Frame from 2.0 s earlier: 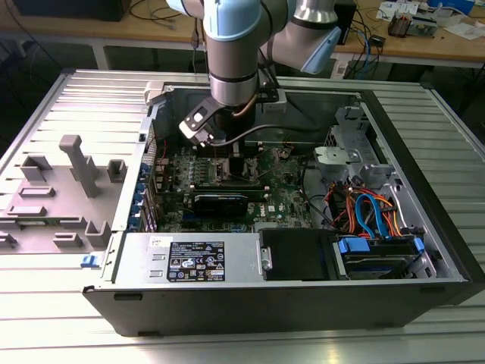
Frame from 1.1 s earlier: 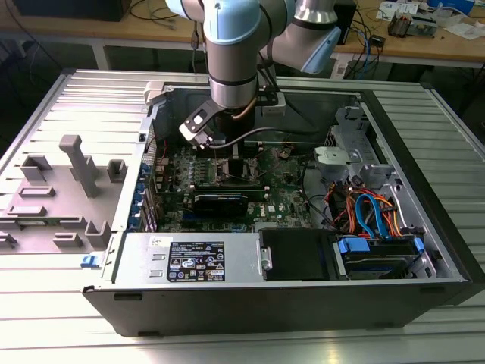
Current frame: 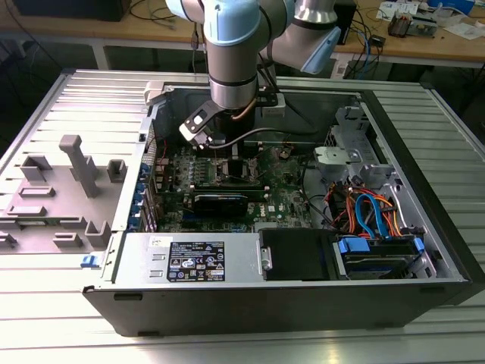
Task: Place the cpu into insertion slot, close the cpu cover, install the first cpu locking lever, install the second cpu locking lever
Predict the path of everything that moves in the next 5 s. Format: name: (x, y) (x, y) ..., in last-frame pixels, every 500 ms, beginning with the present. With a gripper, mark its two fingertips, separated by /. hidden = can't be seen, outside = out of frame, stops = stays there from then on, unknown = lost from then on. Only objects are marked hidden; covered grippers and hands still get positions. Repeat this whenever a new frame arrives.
gripper: (236, 180)/(235, 165) (236, 180)/(235, 165) (236, 180)/(236, 165) (236, 180)/(236, 165) (237, 180)/(236, 165) (237, 181)/(236, 164) (237, 180)/(236, 162) (237, 173)/(237, 158) (237, 165)/(237, 165) stops

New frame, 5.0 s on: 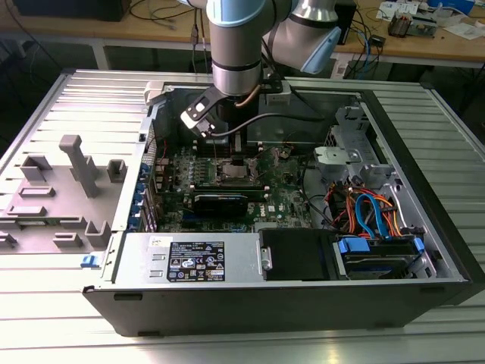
gripper: (238, 165)/(238, 165) (238, 164)/(238, 164) (238, 163)/(238, 163) (238, 162)/(238, 162) (238, 162)/(238, 162) (238, 162)/(238, 161) (238, 160)/(238, 159) (239, 158)/(239, 158) (239, 154)/(239, 153) (241, 151)/(241, 151) (243, 151)/(243, 151)

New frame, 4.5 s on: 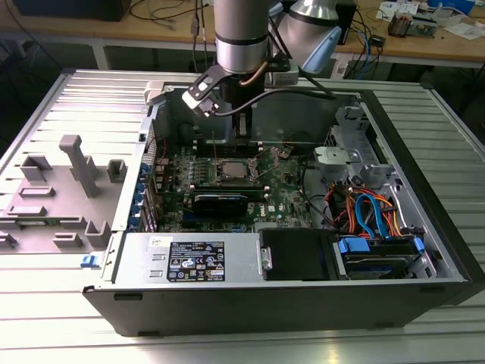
gripper: (241, 151)/(241, 151) (243, 151)/(243, 151) (243, 151)/(243, 151) (244, 152)/(244, 151) (243, 152)/(243, 151) (243, 152)/(243, 151) (244, 152)/(244, 151) (248, 152)/(248, 151) (252, 152)/(252, 151) stops

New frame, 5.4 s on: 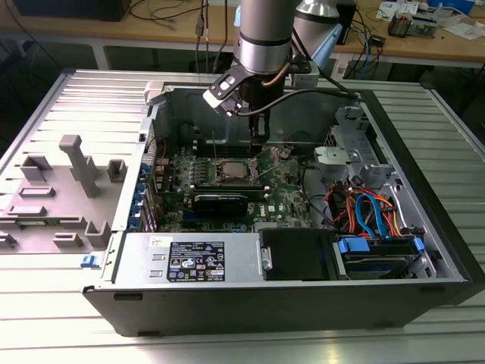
gripper: (256, 151)/(256, 151) (256, 152)/(256, 151) (258, 152)/(258, 151) (260, 152)/(260, 151) (260, 151)/(260, 151) (260, 150)/(260, 150) (264, 150)/(264, 150) (271, 150)/(271, 150) (276, 150)/(275, 150) (279, 150)/(279, 150) (280, 150)/(280, 150)

